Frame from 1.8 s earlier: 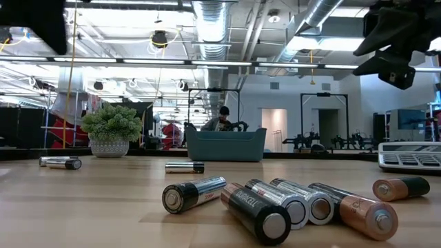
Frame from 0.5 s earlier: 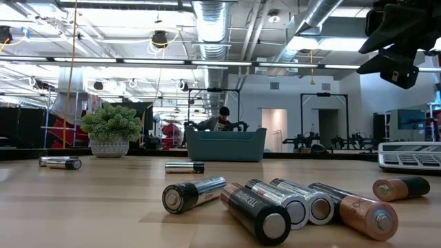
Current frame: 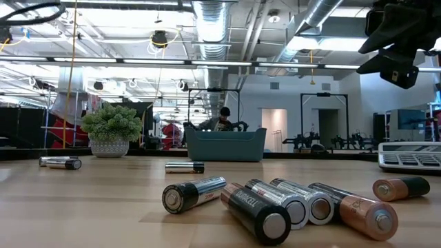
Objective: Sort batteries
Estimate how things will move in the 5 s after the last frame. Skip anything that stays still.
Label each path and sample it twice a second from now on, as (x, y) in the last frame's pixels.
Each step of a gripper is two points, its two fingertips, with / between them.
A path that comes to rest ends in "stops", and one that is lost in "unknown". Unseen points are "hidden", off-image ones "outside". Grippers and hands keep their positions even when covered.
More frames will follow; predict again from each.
dark AA battery: hidden hidden hidden hidden (104, 100) (196, 123) hidden hidden hidden hidden hidden
robot's left gripper: outside outside outside outside (147, 88)/(148, 87) (212, 118)/(212, 118) (223, 154)/(223, 154) (227, 147)/(226, 147) (215, 71)/(217, 67) (207, 53)/(208, 43) (148, 72)/(144, 62)
robot's right gripper: (360, 52)/(359, 71) (360, 52)/(359, 72) (361, 53)/(359, 72) (360, 53)/(358, 72) (343, 81)/(346, 96) (307, 83)/(314, 97) (300, 78)/(307, 93) (301, 81)/(308, 95) (302, 82)/(309, 96) (294, 46)/(295, 61) (250, 59)/(254, 69)

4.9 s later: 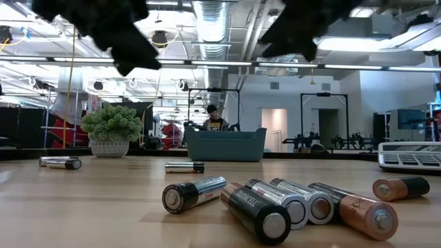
silver and black battery: (185, 167) (185, 167) (185, 167) (185, 167) (184, 167) (204, 123) (269, 55) (390, 26) hidden hidden hidden
robot's left gripper: (160, 68)/(157, 58) (112, 59)/(103, 47) (89, 71)/(78, 61) (76, 82)/(66, 72) (75, 82)/(66, 72) (69, 91)/(59, 83) (70, 91)/(59, 82) (72, 92)/(62, 83) (91, 89)/(84, 81) (98, 102)/(91, 96) (97, 102)/(91, 96)
robot's right gripper: (262, 44)/(264, 57) (197, 92)/(205, 98) (125, 112)/(141, 118) (187, 147)/(193, 146) (199, 176)/(202, 174) (217, 131)/(218, 131) (273, 56)/(273, 57) outside outside outside outside

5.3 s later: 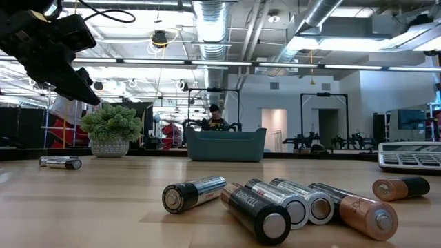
copper and black battery: (401, 188) (401, 188) (401, 188) (408, 189) (337, 124) (276, 79) hidden hidden hidden hidden hidden
robot's left gripper: (98, 102)/(91, 96) (98, 102)/(91, 96) (98, 102)/(91, 96) (98, 102)/(90, 97) (99, 101)/(90, 97) (100, 99)/(91, 95) (113, 93)/(107, 90) (112, 94)/(107, 90) (112, 93)/(108, 89) (116, 89)/(117, 80) (82, 122)/(86, 119)
robot's right gripper: outside (410, 45)/(404, 63) (403, 123)/(377, 134) (418, 226)/(394, 218) (342, 123)/(341, 124) (273, 77)/(274, 77) (243, 120)/(244, 121) (243, 154)/(244, 154) (239, 135)/(244, 136) (253, 71)/(260, 76) (289, 78)/(299, 86)

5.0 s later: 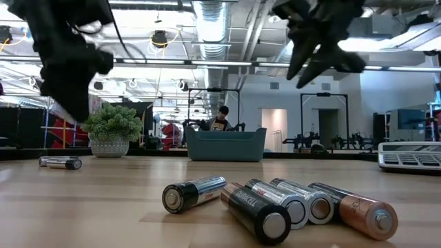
silver and black battery: (59, 161) (64, 162) (66, 162) (67, 162) (101, 162) (158, 163) (212, 164) (263, 165) (304, 165) (339, 165) (368, 165)
robot's left gripper: (82, 122)/(86, 119) (58, 155)/(63, 156) (69, 157)/(77, 155) (60, 171)/(68, 171) (96, 153)/(98, 153) (204, 111)/(204, 111) (208, 106)/(208, 106) (175, 131)/(175, 131) (111, 120)/(111, 120) (85, 131)/(77, 132) (77, 146)/(59, 148)
robot's right gripper: (289, 78)/(299, 86) (295, 59)/(306, 69) (294, 60)/(304, 70) (313, 51)/(319, 64) outside/(376, 6) outside/(434, 3) outside outside outside (400, 38)/(401, 51) (382, 42)/(386, 54)

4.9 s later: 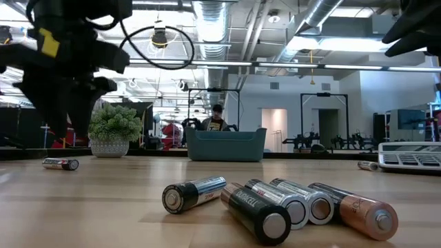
silver and black battery: (61, 164) (92, 135) (123, 107) (154, 79) (278, 70) hidden hidden hidden hidden hidden hidden
robot's left gripper: (79, 138)/(61, 139) (64, 172)/(44, 174) (65, 171)/(62, 172) (159, 86)/(157, 86) (321, 68)/(322, 68) outside outside outside outside (341, 37)/(353, 25) (128, 68)/(122, 59)
robot's right gripper: (384, 41)/(387, 54) (382, 42)/(385, 54) (383, 42)/(385, 54) (385, 43)/(387, 55) (385, 43)/(387, 55) (387, 51)/(389, 61) (388, 56)/(390, 65) (389, 57)/(390, 66) (390, 57)/(391, 66) (379, 49)/(382, 60) (333, 62)/(340, 72)

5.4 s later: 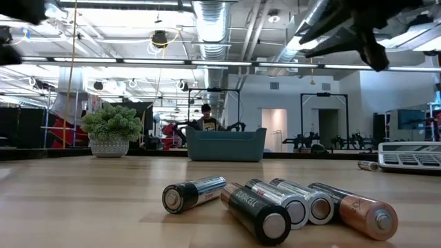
robot's left gripper: outside outside outside outside outside outside outside outside outside (33, 126)/(33, 125) (168, 88)/(170, 86)
robot's right gripper: (300, 43)/(306, 55) (292, 36)/(298, 48) (292, 35)/(298, 48) (292, 35)/(298, 48) (292, 35)/(298, 48) (292, 35)/(298, 48) (292, 35)/(298, 48) (292, 36)/(298, 48) (291, 37)/(297, 49) (348, 36)/(350, 48) (428, 59)/(420, 69)

